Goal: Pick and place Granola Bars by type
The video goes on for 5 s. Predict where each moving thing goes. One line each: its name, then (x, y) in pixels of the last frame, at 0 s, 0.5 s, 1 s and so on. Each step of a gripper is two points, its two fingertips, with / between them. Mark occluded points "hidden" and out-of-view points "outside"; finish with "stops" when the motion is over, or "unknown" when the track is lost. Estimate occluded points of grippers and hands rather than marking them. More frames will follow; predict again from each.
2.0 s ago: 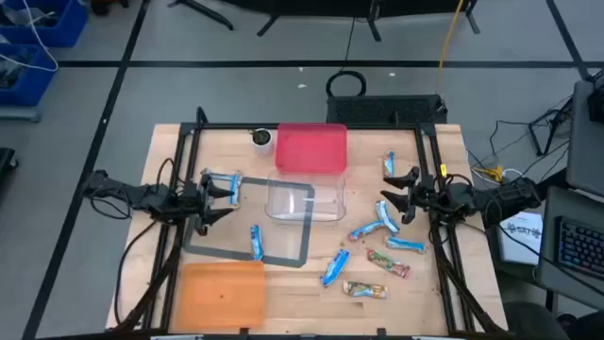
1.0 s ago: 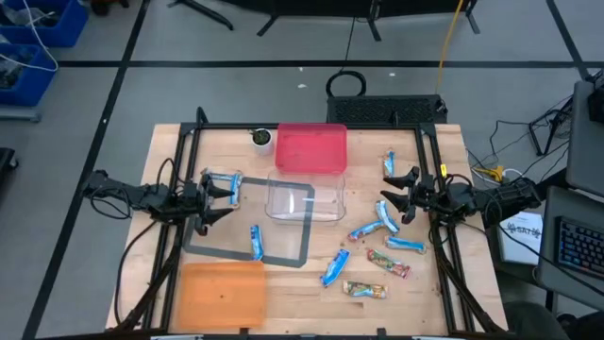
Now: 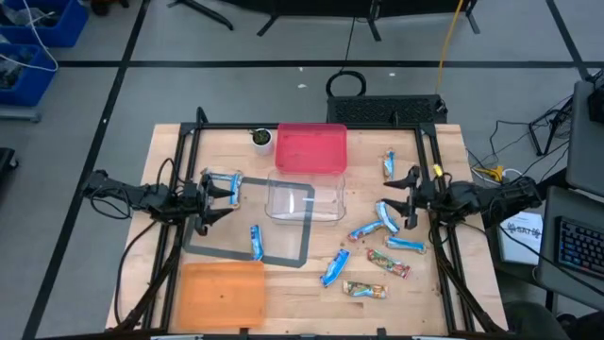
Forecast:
robot's right gripper: (385, 196)/(386, 182) (386, 164)/(394, 151) (407, 124)/(423, 116) (406, 121)/(430, 107) (406, 114)/(431, 106) (379, 130)/(398, 121) (387, 135)/(406, 131) (388, 158)/(405, 156) (384, 164)/(399, 162) (381, 169)/(396, 167) (383, 171)/(392, 169)

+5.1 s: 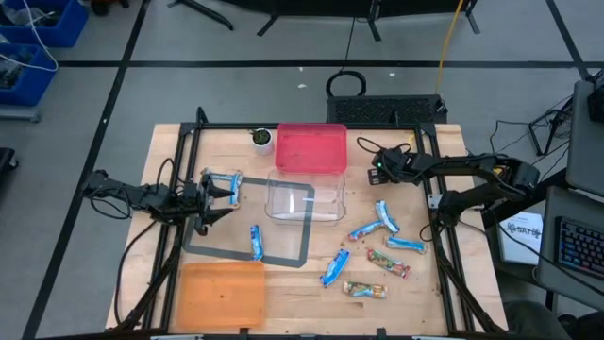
blue and gold granola bar: hidden hidden (383, 154) (372, 127) (364, 125) (335, 142) (318, 156) (314, 161) (315, 168) (317, 185) (316, 195)
robot's right gripper: (384, 171)/(391, 170) (386, 169)/(387, 168) (380, 157)/(381, 157) (376, 137)/(376, 136) (372, 135)/(373, 134) (349, 152)/(349, 151) (328, 163)/(328, 162) (323, 165)/(323, 165) (321, 173)/(321, 173) (317, 189)/(317, 188) (318, 198)/(318, 197)

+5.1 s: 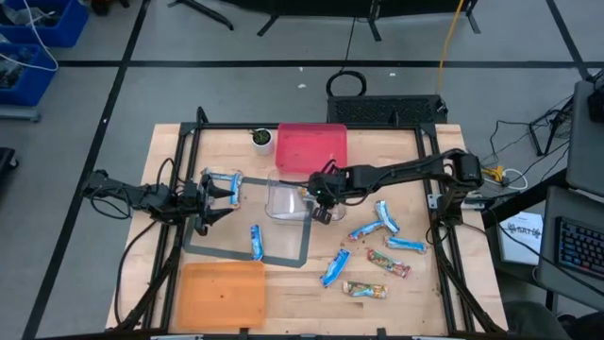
robot's right gripper: (319, 198)/(319, 197) (321, 200)/(321, 199) (320, 203)/(322, 198) (320, 206)/(323, 196) (327, 195)/(333, 179) (357, 201)/(363, 183) (376, 227)/(377, 208) (366, 253)/(366, 234) (357, 273)/(359, 254) (368, 295)/(369, 276) (373, 295)/(376, 278)

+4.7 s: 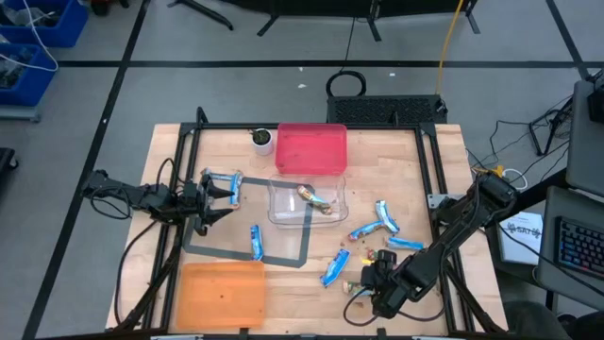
gold granola bar with blue patch: (364, 290) (364, 290) (364, 290) (362, 289) (356, 283) (348, 255) (340, 223) (331, 195) (321, 186) (312, 177) (305, 182)
robot's right gripper: (371, 295)/(373, 278) (371, 298)/(373, 281) (370, 299)/(372, 284) (368, 291)/(369, 286) (360, 285)/(360, 284) (370, 276)/(370, 276) (351, 241)/(351, 241) (335, 193)/(335, 193) (321, 172)/(321, 172) (310, 175)/(310, 175) (308, 191)/(308, 191)

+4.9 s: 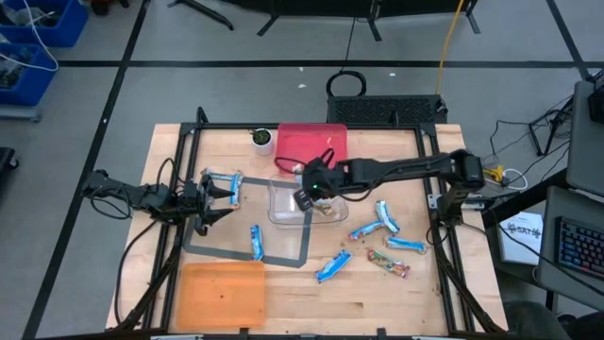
gold granola bar with blue patch: (305, 182) hidden hidden hidden hidden hidden (304, 205) stops
robot's right gripper: (308, 189)/(308, 188) (308, 196)/(308, 196) (308, 201)/(308, 201) (309, 204)/(309, 204) (308, 207)/(309, 206) (306, 209)/(310, 204) (305, 201)/(310, 193) (339, 199)/(341, 189) (389, 204)/(390, 194) (410, 214)/(410, 204) (418, 226)/(418, 216)

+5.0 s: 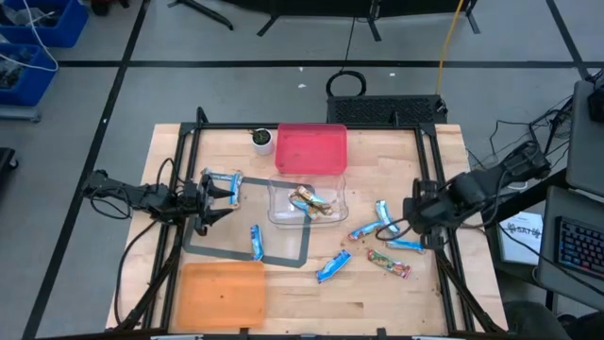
light blue granola bar: (405, 245) (405, 245) (405, 245) (405, 245) (405, 245) (405, 245) (405, 245) (406, 245) (407, 244) (409, 240) (403, 230)
robot's right gripper: (418, 226)/(418, 216) (408, 237)/(408, 227) (398, 246)/(398, 237) (400, 247)/(401, 232) (400, 248)/(401, 231) (402, 251)/(403, 235) (395, 250)/(396, 237) (397, 247)/(397, 243) (399, 247)/(399, 246) (403, 244)/(403, 243) (402, 238)/(402, 238)

